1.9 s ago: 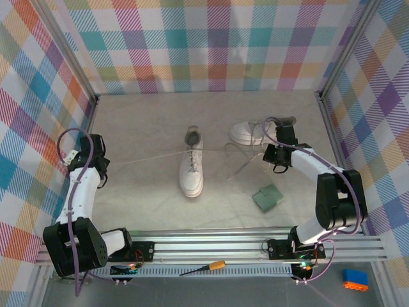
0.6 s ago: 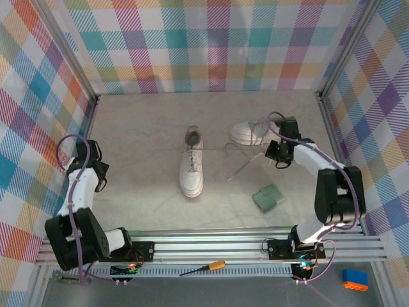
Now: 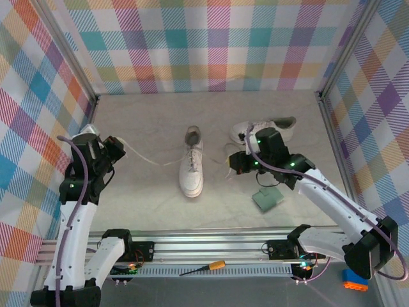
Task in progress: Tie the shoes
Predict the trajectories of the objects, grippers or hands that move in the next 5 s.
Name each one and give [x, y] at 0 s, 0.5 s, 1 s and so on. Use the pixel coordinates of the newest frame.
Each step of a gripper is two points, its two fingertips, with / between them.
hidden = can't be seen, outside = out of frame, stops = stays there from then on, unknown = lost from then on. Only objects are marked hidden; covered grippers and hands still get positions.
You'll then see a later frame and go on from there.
white shoelace: [177, 157] [165, 157] [164, 157] [164, 157] [167, 155] [163, 152] [162, 151] [164, 154] [167, 156] stops
robot's left gripper: [118, 141]/[118, 141] [121, 137]/[121, 137] [121, 138]/[121, 138] [117, 141]/[118, 141] [106, 135]/[106, 135] [108, 124]/[108, 124] [116, 127]/[116, 127] [121, 134]/[121, 134] [121, 135]/[121, 134] [123, 137]/[123, 137] [128, 138]/[128, 138]
robot's right gripper: [229, 160]/[229, 160] [186, 162]/[186, 162] [166, 140]/[166, 140] [166, 140]/[166, 140] [180, 147]/[180, 147] [163, 163]/[169, 161] [199, 157]/[208, 156] [203, 164]/[210, 167] [200, 162]/[203, 164] [198, 155]/[198, 155] [184, 137]/[184, 137]

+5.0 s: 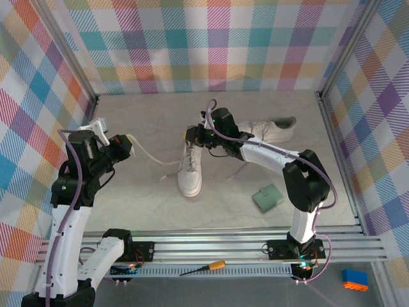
white shoelace: [170, 157] [171, 153] [186, 157] [195, 167] stops
robot's left gripper: [128, 138]/[128, 138] [124, 122]/[124, 122] [188, 144]/[188, 145] [177, 143]/[187, 144] [186, 152]/[195, 154] [188, 147]/[197, 149] [188, 141]/[193, 141] [186, 139]/[186, 139] [188, 141]/[188, 141] stops
robot's right gripper: [184, 137]/[184, 137] [192, 136]/[192, 136] [194, 134]/[194, 134] [193, 135]/[193, 135] [193, 134]/[193, 134] [192, 133]/[192, 133] [191, 134]/[191, 134] [196, 135]/[201, 141] [227, 178]/[235, 178] [222, 193]/[230, 192] [223, 192]/[224, 192]

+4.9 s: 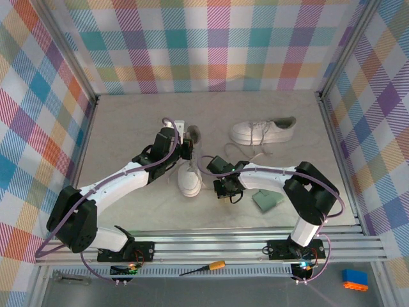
white shoelace: [196, 169] [197, 166] [198, 162] [198, 157] [191, 151] [183, 148] [181, 150] [183, 153] [185, 156] stops
robot's left gripper: [190, 141]/[190, 141] [191, 143]/[191, 143] [188, 141]/[188, 141] [191, 143]/[191, 143] [193, 148]/[193, 148] [194, 151]/[194, 151] [195, 154]/[196, 154] [196, 154]/[196, 154] [192, 150]/[192, 150] [190, 144]/[190, 144] [190, 142]/[190, 142]
robot's right gripper: [222, 193]/[224, 192] [222, 173]/[222, 173] [238, 135]/[238, 135] [223, 119]/[223, 119] [187, 106]/[187, 106] [160, 112]/[160, 112] [153, 120]/[158, 120] [160, 116]/[169, 115] [188, 110]/[201, 109] [210, 147]/[221, 145] [204, 156]/[212, 156]

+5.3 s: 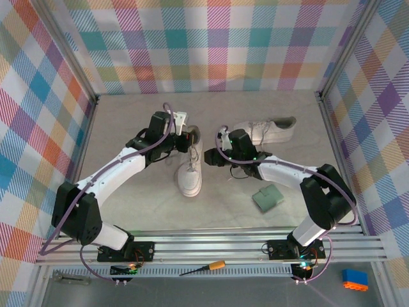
robot's left gripper: [191, 138]/[191, 138] [191, 139]/[191, 139] [192, 139]/[192, 139] [151, 155]/[161, 151] [159, 160]/[167, 157] [162, 162]/[168, 160] [162, 160]/[162, 160] [144, 154]/[145, 154] [149, 173]/[149, 173] [136, 172]/[137, 172] [128, 172]/[129, 172]
robot's right gripper: [204, 156]/[211, 155] [190, 150]/[196, 146] [190, 145]/[191, 145] [192, 144]/[192, 144] [193, 146]/[193, 146] [193, 147]/[193, 147] [190, 139]/[191, 139] [188, 132]/[188, 132] [188, 133]/[188, 133] [190, 132]/[190, 132] [192, 132]/[192, 132]

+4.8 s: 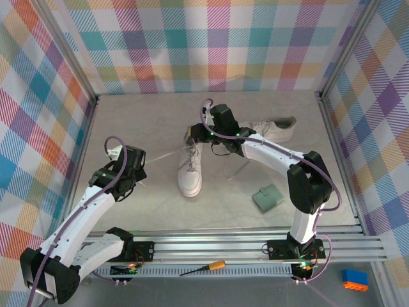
white shoelace: [178, 156] [181, 157] [189, 158] [197, 161] [199, 166] stops
robot's left gripper: [131, 171]/[131, 171] [133, 170]/[133, 170] [189, 171]/[190, 171] [196, 164]/[210, 166] [169, 150]/[175, 148] [171, 148]/[178, 145] [168, 144]/[177, 141] [178, 148]/[187, 147] [184, 141]/[193, 140] [187, 138]/[191, 138] [189, 137]/[189, 137]
robot's right gripper: [191, 132]/[191, 132] [191, 132]/[191, 132] [191, 132]/[191, 132] [193, 130]/[193, 130] [193, 140]/[193, 140] [193, 144]/[193, 144] [193, 147]/[193, 147] [192, 147]/[192, 147] [192, 148]/[192, 148] [192, 151]/[192, 151] [193, 155]/[193, 155]

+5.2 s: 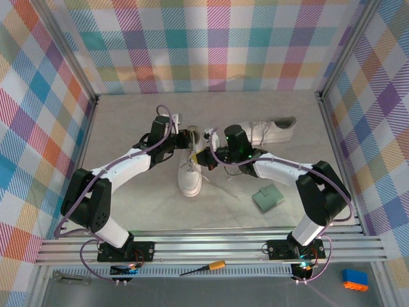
robot's right gripper: [193, 158]/[193, 158] [197, 157]/[204, 154] [193, 171]/[204, 155] [184, 182]/[182, 169] [178, 174]/[176, 164] [181, 169]/[180, 162] [183, 164]/[183, 164] [174, 172]/[174, 172] [171, 174]/[171, 174] [173, 177]/[171, 171] [182, 172]/[179, 166]

